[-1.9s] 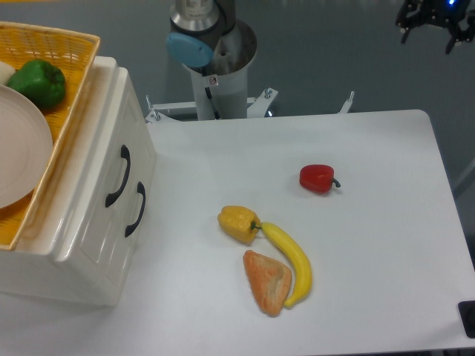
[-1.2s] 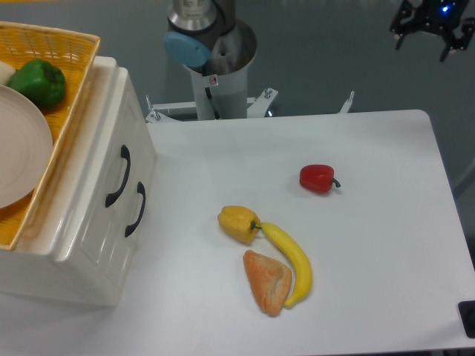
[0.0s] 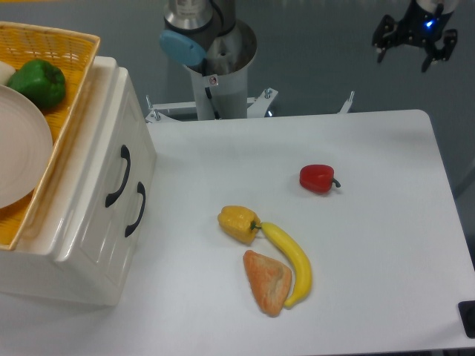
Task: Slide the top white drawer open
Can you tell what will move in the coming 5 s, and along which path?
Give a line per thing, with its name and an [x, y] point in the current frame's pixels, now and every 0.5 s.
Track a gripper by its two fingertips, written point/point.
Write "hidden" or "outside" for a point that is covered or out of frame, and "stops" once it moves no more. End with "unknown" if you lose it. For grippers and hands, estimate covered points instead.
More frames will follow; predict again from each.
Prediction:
gripper: [422, 68]/[380, 60] [407, 84]/[365, 77] [394, 92]/[352, 88] [358, 113]/[316, 113] [315, 134]/[272, 136] [247, 156]/[203, 157] [214, 175]/[170, 173] [192, 177]/[147, 172] [180, 183]/[135, 176] [173, 186]/[129, 178] [170, 186]/[126, 178]

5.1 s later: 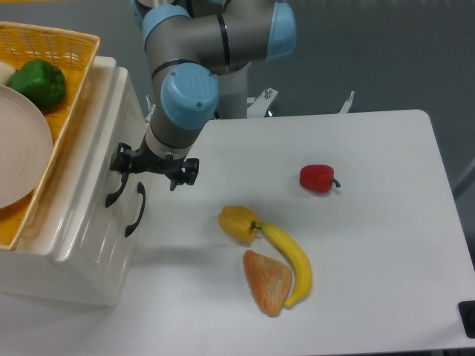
top white drawer: [49, 171] [49, 171] [49, 171] [49, 171] [49, 171] [50, 171] [52, 171] [65, 171] [81, 172] [98, 173] [111, 173]
gripper: [170, 186]/[126, 178] [169, 187]/[125, 178] [169, 187]/[125, 179] [167, 186]/[123, 177] [166, 185]/[122, 177] [168, 186]/[124, 178] [170, 188]/[126, 180] [186, 186]/[143, 180] [199, 186]/[155, 182] [217, 186]/[174, 184] [227, 184]/[184, 182]

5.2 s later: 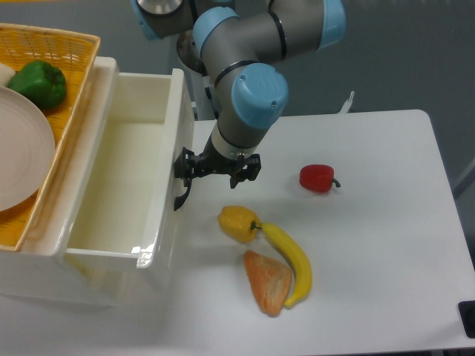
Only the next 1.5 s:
top white drawer: [115, 173] [120, 172] [123, 171] [125, 174]
gripper: [231, 184]/[188, 183] [234, 183]/[192, 182] [236, 176]/[193, 175] [242, 175]/[200, 175]

